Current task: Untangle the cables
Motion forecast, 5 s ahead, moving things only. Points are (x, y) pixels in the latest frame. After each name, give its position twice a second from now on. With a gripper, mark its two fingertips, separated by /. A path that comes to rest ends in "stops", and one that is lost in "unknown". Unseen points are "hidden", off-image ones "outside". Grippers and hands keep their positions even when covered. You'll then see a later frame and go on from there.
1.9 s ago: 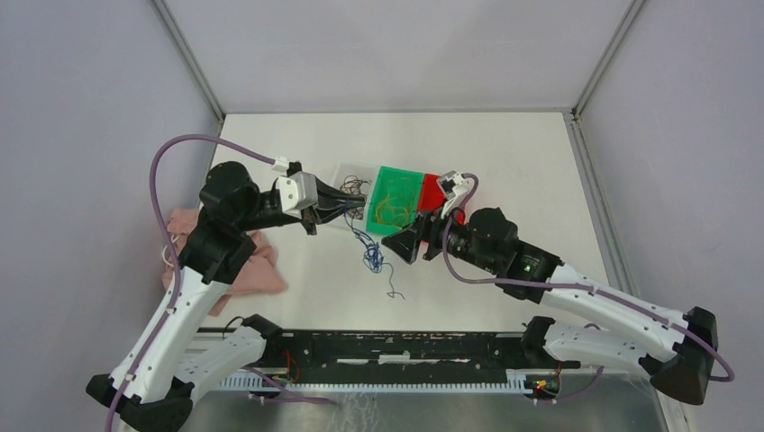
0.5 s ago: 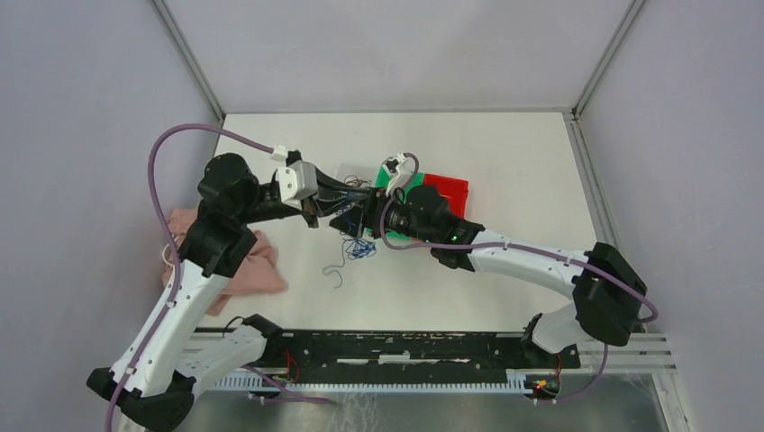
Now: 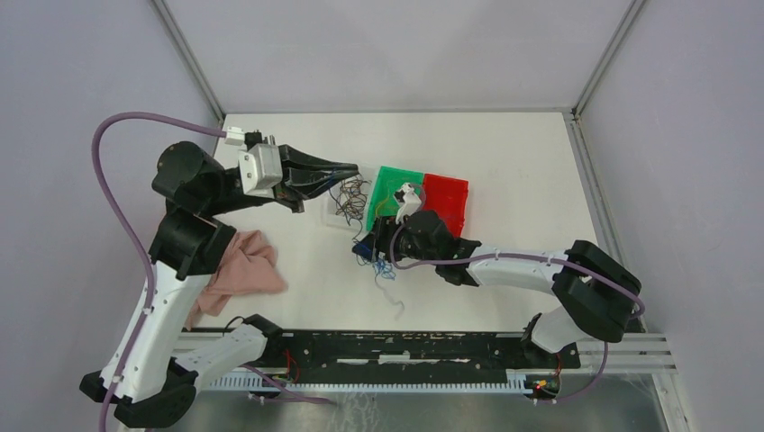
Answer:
dark blue cable: (369, 236) (337, 223) (342, 219) (343, 217) (340, 203) (344, 181) (349, 159) (409, 195) (439, 214) (441, 223) (439, 223)
long blue cable: (386, 276) (343, 305) (359, 282) (361, 278) (363, 271) (368, 274) (373, 279) stops
light blue cable: (382, 267) (337, 308) (362, 289) (365, 288) (366, 286) (369, 287) stops
robot's left gripper: (359, 168)/(359, 168) (350, 143)/(350, 143) (351, 148)/(351, 148) (354, 148)/(354, 148) (346, 140)/(346, 140) (320, 88)/(320, 88) (360, 102)/(360, 102) (426, 154)/(426, 154) (449, 165)/(449, 165) (454, 178)/(454, 178) (443, 175)/(447, 191)
robot's right gripper: (354, 247)/(373, 244) (371, 262)/(387, 260) (369, 251)/(387, 238) (345, 272)/(355, 252) (363, 260)/(365, 258) (378, 277)/(378, 277) (389, 264)/(413, 247) (461, 225)/(498, 231) (489, 217)/(525, 230) stops

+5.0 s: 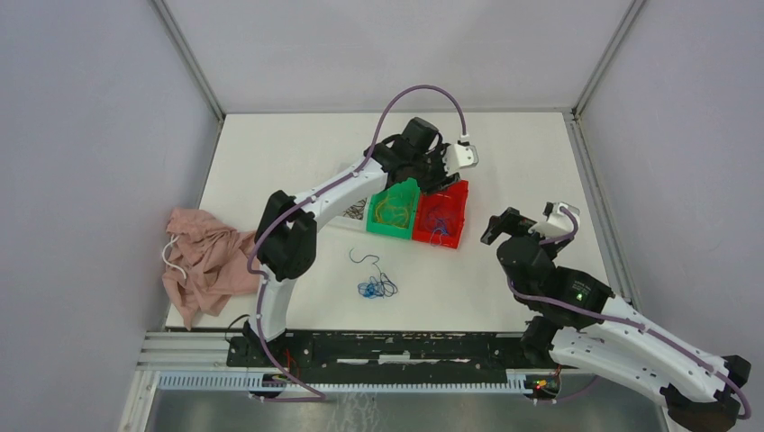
long blue cable: (374, 279) (374, 279) (374, 279) (374, 279) (369, 276) (358, 278) (352, 274) (360, 246) (365, 248) (372, 239) (375, 230)
light blue cable: (372, 289) (372, 289) (372, 289) (372, 289) (366, 284) (361, 284) (355, 280) (360, 251) (364, 254) (375, 249) (379, 251)
robot's left gripper: (443, 175)/(447, 191) (405, 162)/(414, 191) (348, 226)/(352, 254) (342, 235)/(344, 264) (351, 234)/(350, 263) (351, 239)/(351, 250) (354, 242)/(354, 242) (361, 219)/(361, 219) (367, 219)/(367, 219) (373, 211)/(373, 211) (369, 169)/(369, 169)
robot's right gripper: (493, 217)/(528, 231) (447, 226)/(480, 229) (382, 272)/(400, 265) (373, 267)/(373, 267) (358, 253)/(358, 253) (350, 256)/(350, 256) (345, 252)/(349, 249) (359, 255)/(371, 246) (359, 238)/(373, 230) (361, 238)/(373, 233) (378, 269)/(391, 265)

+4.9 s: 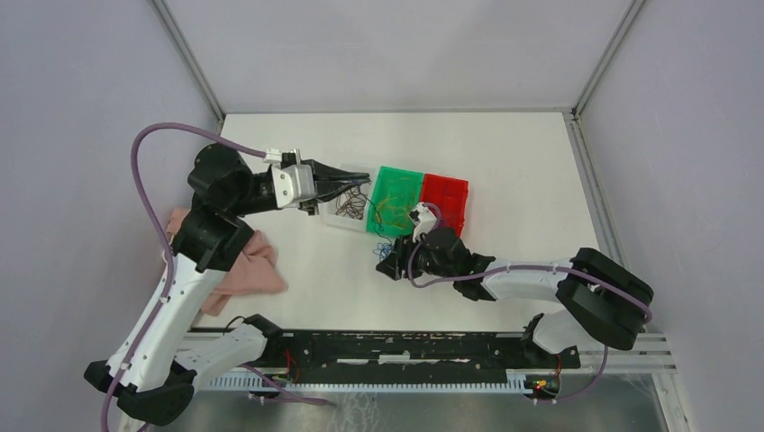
long blue cable: (378, 232) (350, 217) (359, 224) (357, 226) (357, 208) (356, 204) (336, 202) (321, 201) (324, 199) stops
light blue cable: (383, 251) (349, 251) (364, 258) (359, 255) (358, 233) (365, 242) (356, 256) (347, 266) stops
robot's left gripper: (370, 176)/(370, 176) (351, 120)/(351, 120) (355, 139)/(355, 139) (359, 148)/(359, 148) (362, 144)/(362, 144) (353, 118)/(353, 118) (328, 80)/(328, 80) (290, 28)/(290, 28) (312, 54)/(312, 54) stops
robot's right gripper: (377, 266)/(390, 262) (380, 279)/(394, 275) (373, 248)/(387, 228) (354, 226)/(370, 204) (337, 234)/(347, 222) (347, 255)/(355, 248) (371, 275)/(377, 273) (375, 281)/(386, 276) (352, 279)/(361, 256) (346, 280)/(356, 257) (338, 277)/(352, 257)

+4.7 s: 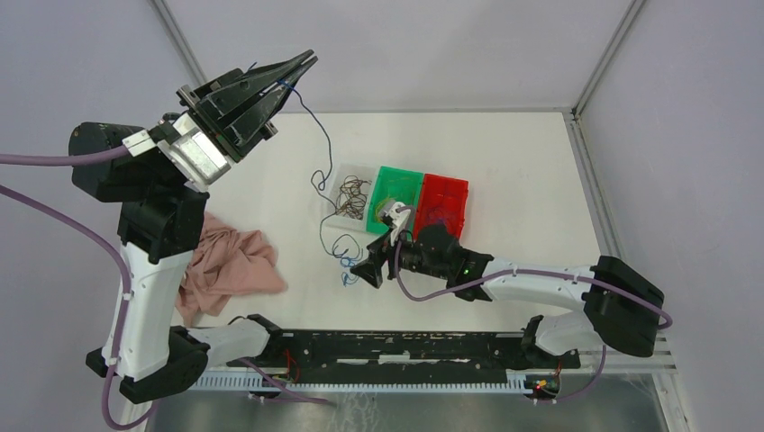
long blue cable: (328, 196) (322, 190) (306, 177) (243, 136) (301, 211) (359, 217) (334, 251) (351, 229) (368, 230) (424, 204) (442, 213)
light blue cable: (349, 272) (352, 270) (360, 271) (389, 293) (390, 258) (432, 217) (438, 219) stops
robot's left gripper: (315, 53)/(315, 53) (306, 49)/(306, 49) (261, 15)/(261, 15) outside (289, 56)/(289, 56) (341, 134)/(341, 134) (337, 145)/(337, 145) (338, 149)/(338, 149) (381, 133)/(381, 133) (433, 145)/(433, 145) (447, 147)/(447, 147)
robot's right gripper: (351, 270)/(366, 248) (337, 271)/(341, 267) (366, 278)/(366, 278) (392, 291)/(392, 291) (384, 236)/(384, 236) (443, 199)/(443, 199) (445, 196)/(450, 193) (432, 192)/(457, 180) (451, 175)/(486, 172) (477, 178)/(512, 184) (484, 185)/(516, 194)

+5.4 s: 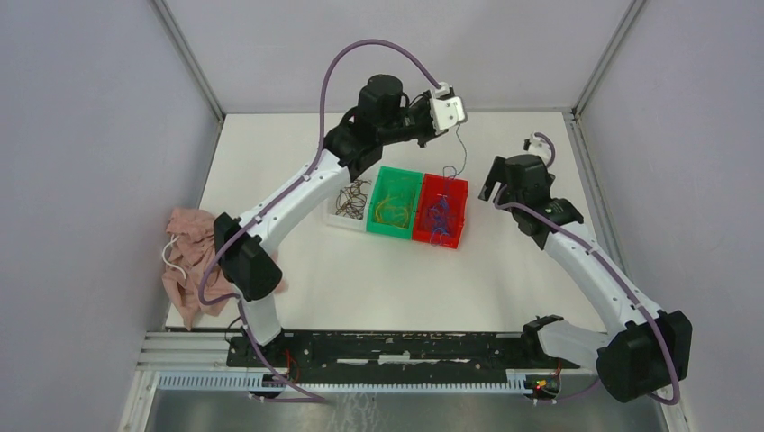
long blue cable: (450, 180) (450, 173) (446, 205) (443, 216) (443, 217) (442, 220) (439, 223) (438, 223) hidden hidden hidden
robot's left gripper: (460, 119)/(460, 119) (458, 118)/(458, 118) (456, 149)/(456, 149) (450, 184)/(450, 184) (447, 197)/(447, 197) (455, 196)/(451, 215) (449, 179)/(444, 211) (350, 140)/(363, 166) (301, 155)/(321, 174) (297, 154)/(317, 172) (295, 152)/(315, 171)
robot's right gripper: (488, 187)/(519, 197) (489, 191)/(519, 202) (490, 193)/(519, 205) (500, 191)/(528, 206) (501, 192)/(528, 208) (503, 193)/(529, 208) (493, 192)/(517, 206) (420, 221)/(443, 214) (405, 239)/(420, 229) (410, 235)/(417, 229) (411, 234)/(412, 234)

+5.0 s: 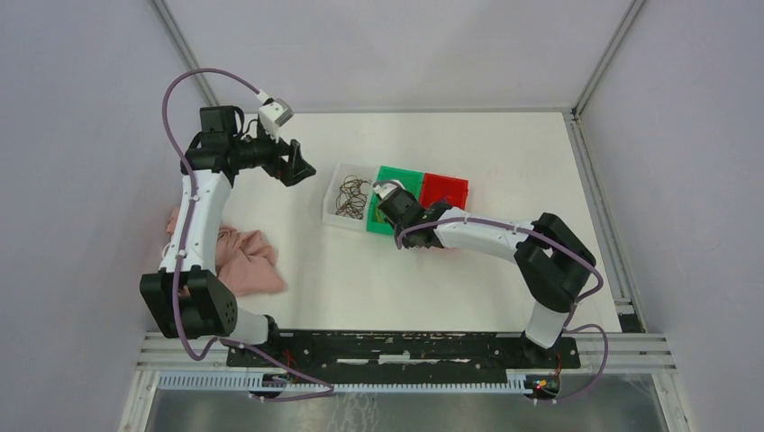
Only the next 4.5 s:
robot's left gripper: (295, 152)/(315, 170) (291, 151)/(312, 169) (291, 151)/(312, 169) (291, 151)/(312, 169) (293, 158)/(313, 176) (289, 164)/(312, 179) (293, 210)/(318, 218) (280, 209)/(308, 214) (273, 205)/(302, 207) (273, 203)/(303, 204)
robot's right gripper: (412, 233)/(412, 233) (416, 222)/(416, 222) (443, 208)/(443, 208) (437, 215)/(437, 215) (432, 211)/(443, 207) (445, 181)/(480, 174) (536, 222)/(570, 235) (542, 218)/(572, 236) (523, 206)/(556, 217) (506, 206)/(539, 209)

